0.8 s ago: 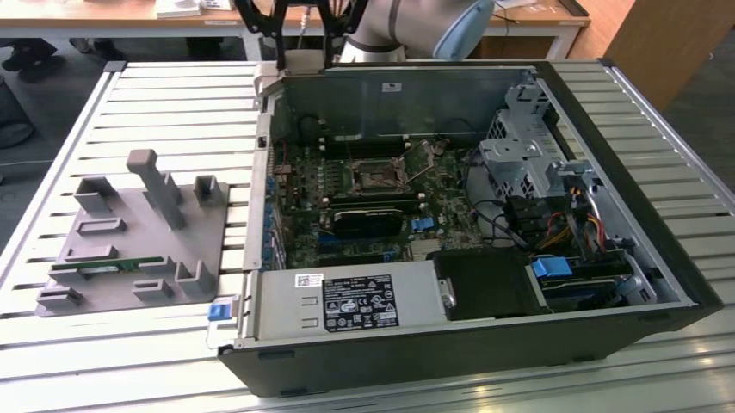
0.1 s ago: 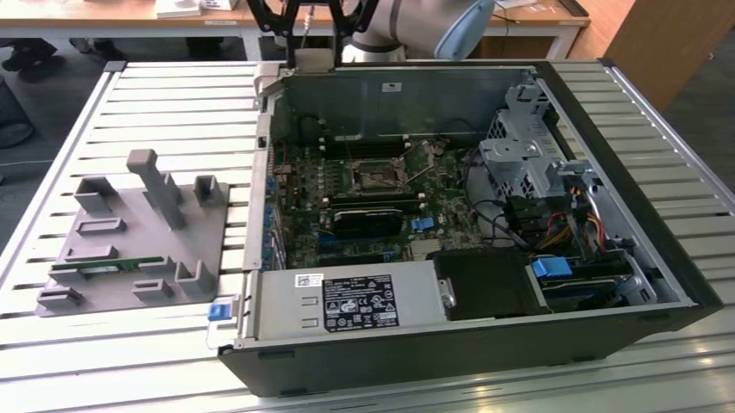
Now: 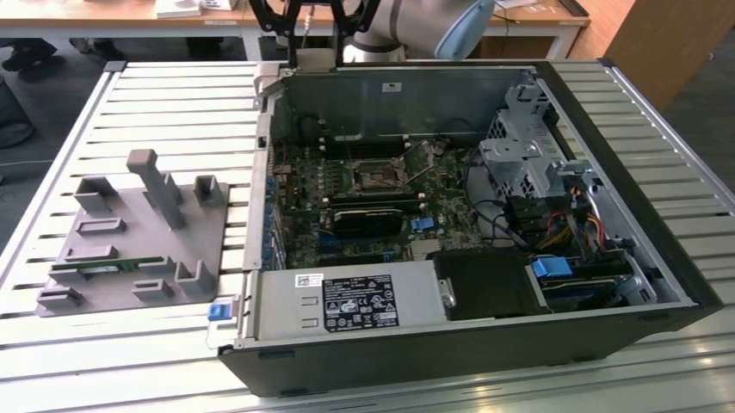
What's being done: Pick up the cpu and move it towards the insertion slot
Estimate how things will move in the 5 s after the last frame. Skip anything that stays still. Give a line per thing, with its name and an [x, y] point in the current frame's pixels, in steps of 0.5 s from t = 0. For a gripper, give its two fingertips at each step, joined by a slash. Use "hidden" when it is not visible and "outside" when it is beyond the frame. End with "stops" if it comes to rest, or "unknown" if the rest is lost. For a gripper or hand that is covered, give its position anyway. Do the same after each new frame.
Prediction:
square silver CPU: [316, 60] [323, 59] [330, 58] [335, 57] [338, 57] [342, 57] [346, 57] [351, 57] [358, 57] [366, 58] [375, 58]
black two-finger gripper: [294, 65]/[339, 64] [301, 65]/[345, 63] [307, 64]/[351, 63] [314, 63]/[357, 62] [316, 63]/[361, 62] [320, 63]/[364, 62] [325, 63]/[369, 62] [330, 63]/[374, 62] [337, 63]/[380, 62] [345, 63]/[389, 62] [355, 64]/[396, 63]

